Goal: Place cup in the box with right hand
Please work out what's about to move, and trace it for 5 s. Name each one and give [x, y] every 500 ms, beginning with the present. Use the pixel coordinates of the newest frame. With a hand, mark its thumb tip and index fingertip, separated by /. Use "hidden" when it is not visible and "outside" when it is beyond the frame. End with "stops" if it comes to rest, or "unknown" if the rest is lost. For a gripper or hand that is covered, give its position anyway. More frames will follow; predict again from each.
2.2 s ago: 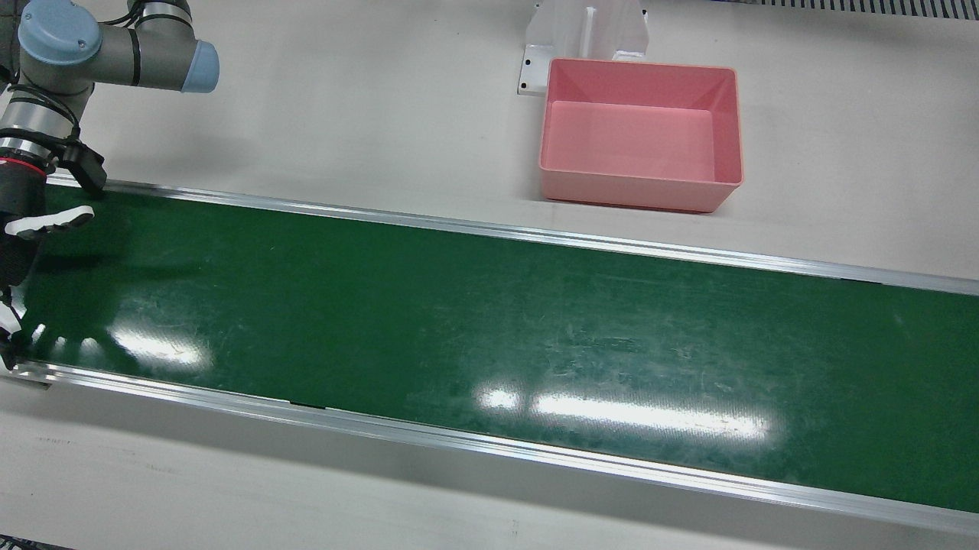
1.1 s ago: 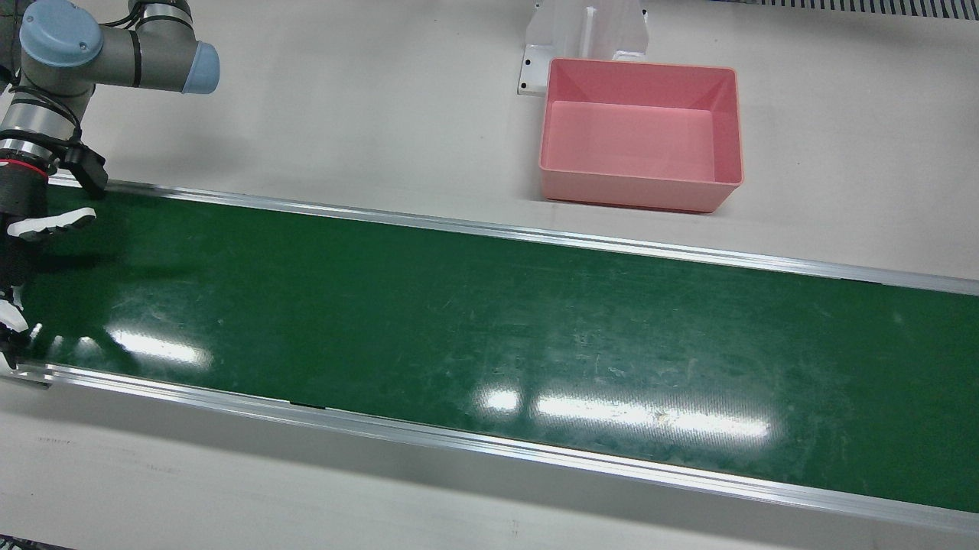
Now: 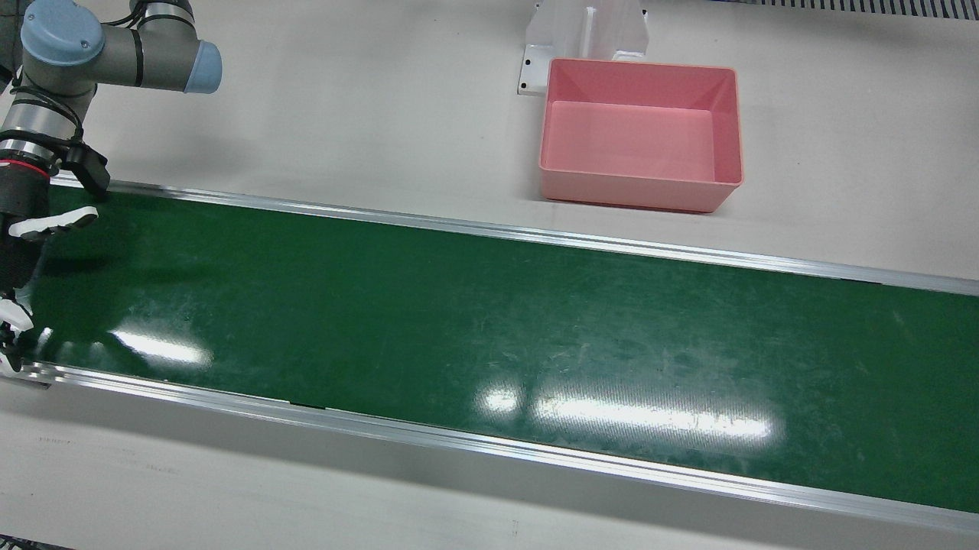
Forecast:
light blue plastic cup: hidden hidden hidden [945, 388] [896, 380] [838, 371] [777, 362] [716, 353] [654, 344] [596, 336] [539, 328]
white and black five-fingered robot hand: [96, 214]/[31, 325] [93, 213]/[18, 329] [92, 213]/[19, 326] [93, 214]/[32, 317] [93, 213]/[28, 318] [92, 213]/[22, 320] [97, 214]/[27, 323] [105, 218]/[37, 325] [113, 221]/[48, 328] [123, 222]/[59, 330] [133, 222]/[71, 332]

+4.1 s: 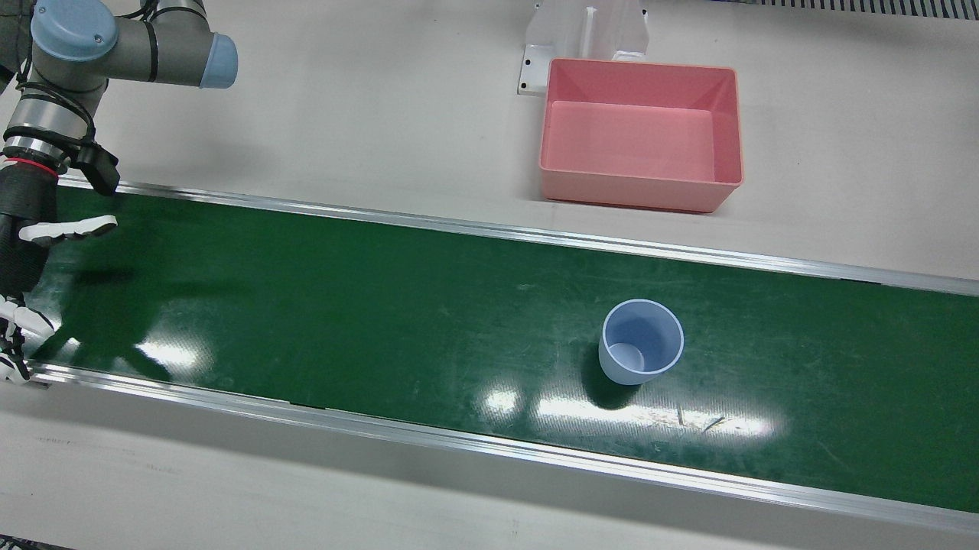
light blue plastic cup: [639, 342] [582, 334] [525, 326] [468, 319] [414, 311] [361, 303] [311, 297] [263, 292] [217, 286] [171, 279] [136, 275]
white and black five-fingered robot hand: [115, 222]/[51, 328] [125, 222]/[62, 331] [136, 222]/[74, 333] [146, 222]/[85, 335] [152, 222]/[92, 334] [159, 223]/[100, 333] [161, 224]/[104, 333] [161, 225]/[105, 333] [162, 225]/[108, 333] stops

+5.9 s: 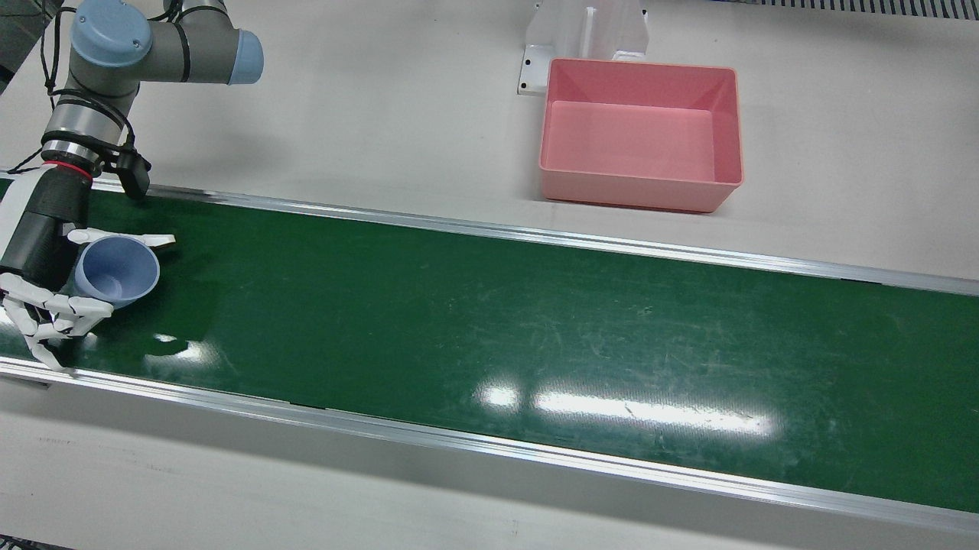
light blue plastic cup: [113, 273] [176, 221] [282, 164] [486, 96] [581, 87] [606, 117] [630, 147] [648, 151] [662, 145] [662, 144] [661, 155]
white and black five-fingered robot hand: [173, 240]/[112, 309] [229, 203]/[179, 246] [322, 154]/[293, 178] [501, 79]/[515, 98] [580, 39]/[615, 73] [593, 24]/[636, 82] [606, 8]/[656, 90] [537, 43]/[576, 116] [431, 101]/[451, 148] [154, 136]/[75, 244] outside

